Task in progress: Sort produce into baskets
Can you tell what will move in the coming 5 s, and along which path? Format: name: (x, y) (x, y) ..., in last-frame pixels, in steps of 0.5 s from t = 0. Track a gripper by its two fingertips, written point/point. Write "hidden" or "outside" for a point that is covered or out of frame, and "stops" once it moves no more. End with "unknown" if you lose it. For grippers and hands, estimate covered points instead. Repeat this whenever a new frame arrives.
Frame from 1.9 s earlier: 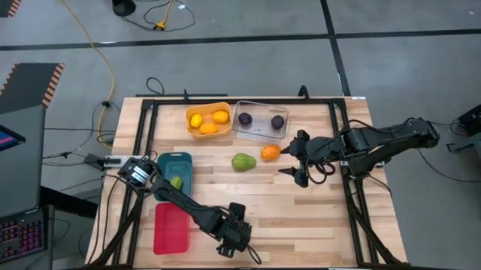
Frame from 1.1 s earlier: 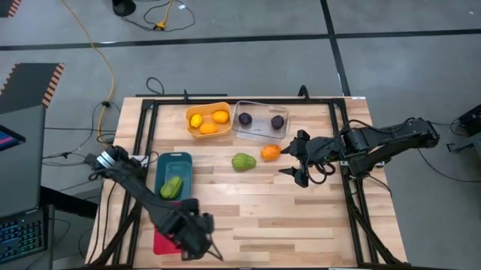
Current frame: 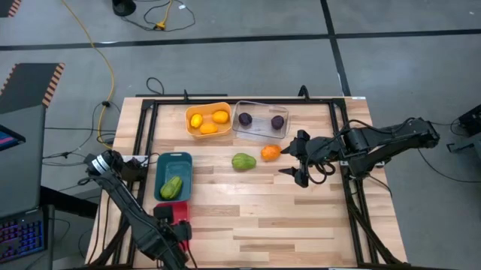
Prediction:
green chayote: (243, 162) (243, 162) (243, 162) (243, 162) (243, 162) (243, 162) (234, 163) (209, 166) (191, 168) (183, 171) (175, 173)
robot's left gripper: (168, 228)/(169, 246) (169, 228)/(171, 245) (169, 226)/(172, 248) (172, 229)/(174, 251) (175, 230)/(177, 253) (175, 231)/(178, 253) (177, 229)/(180, 251) (178, 228)/(181, 251) stops
robot's right gripper: (279, 170)/(282, 153) (279, 170)/(282, 153) (277, 171)/(279, 153) (253, 178)/(254, 160) (243, 169)/(245, 153) (243, 169)/(246, 154) (243, 169)/(244, 157) (212, 170)/(214, 157) (188, 174)/(190, 161) (177, 175)/(180, 162) (178, 178)/(182, 161)

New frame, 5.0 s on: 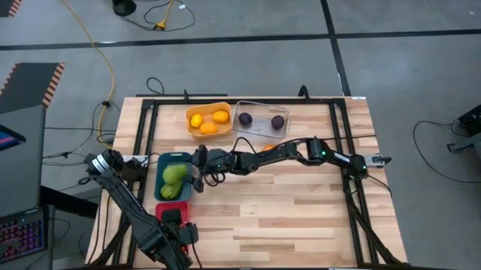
orange papaya: (271, 152) (271, 152) (271, 152) (271, 152) (271, 152) (271, 152) (271, 151) (270, 152) (262, 166) (222, 191) (183, 216)
robot's left gripper: (181, 231)/(183, 253) (198, 221)/(201, 243) (239, 188)/(243, 209) (265, 156)/(272, 175) (269, 145)/(277, 160) (267, 143)/(276, 158) (267, 146)/(274, 158) (267, 149)/(273, 158) (264, 161)/(268, 171) (215, 190)/(219, 202) (165, 217)/(172, 229)
robot's right gripper: (178, 178)/(182, 161) (211, 160)/(211, 140) (272, 146)/(273, 126) (306, 156)/(306, 138) (313, 161)/(312, 143) (313, 161)/(312, 143) (313, 161)/(312, 143) (313, 161)/(312, 143) (313, 161)/(312, 143) (306, 165)/(304, 148) (306, 167)/(304, 150)

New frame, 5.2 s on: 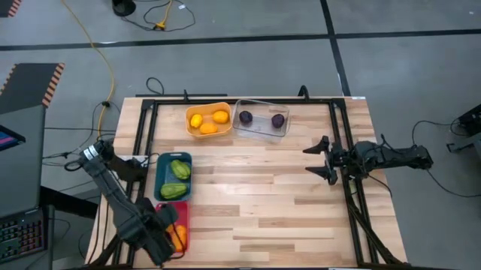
robot's left gripper: (156, 223)/(163, 236) (157, 222)/(163, 236) (156, 220)/(164, 239) (200, 195)/(204, 213) (227, 161)/(228, 173) (214, 146)/(214, 152) (201, 151)/(201, 157) (194, 150)/(194, 157) (189, 147)/(190, 154) stops
robot's right gripper: (306, 167)/(303, 151) (303, 171)/(301, 155) (302, 170)/(301, 153) (302, 167)/(301, 150) (302, 167)/(301, 151) (302, 167)/(301, 151) (301, 161)/(301, 149) (301, 154)/(301, 153) stops

